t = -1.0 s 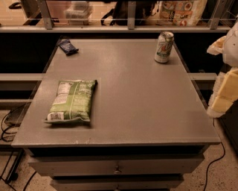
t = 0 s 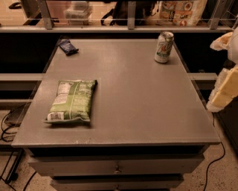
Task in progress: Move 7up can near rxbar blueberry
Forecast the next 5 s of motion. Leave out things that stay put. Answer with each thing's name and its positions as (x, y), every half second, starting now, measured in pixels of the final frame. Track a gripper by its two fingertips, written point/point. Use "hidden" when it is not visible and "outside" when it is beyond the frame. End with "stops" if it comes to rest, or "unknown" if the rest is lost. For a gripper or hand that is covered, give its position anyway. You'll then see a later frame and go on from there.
7up can: (164, 47) (164, 47) (164, 47) (164, 47) (164, 47) (164, 47) (164, 47) (164, 47) (164, 47) (160, 47) (157, 43)
robot gripper: (210, 108)/(211, 46) (204, 95)/(212, 39) (199, 82)/(213, 32) (196, 81)/(211, 31) (186, 75)/(205, 30) (174, 68)/(196, 31) (163, 61)/(187, 31) (157, 57)/(180, 31) (152, 53)/(171, 31) (152, 48)/(159, 37) (150, 44)/(156, 34)

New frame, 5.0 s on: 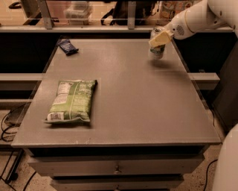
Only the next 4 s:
7up can: (157, 43) (149, 42) (140, 42) (128, 41) (109, 38) (100, 39) (91, 40) (85, 41) (86, 41)
robot gripper: (150, 44)/(156, 34) (141, 43)/(147, 33) (133, 42)/(139, 32) (121, 40)/(127, 30) (103, 38)/(108, 28) (94, 40)/(99, 29) (84, 41)/(89, 31) (78, 42)/(84, 32) (79, 43)/(86, 32)

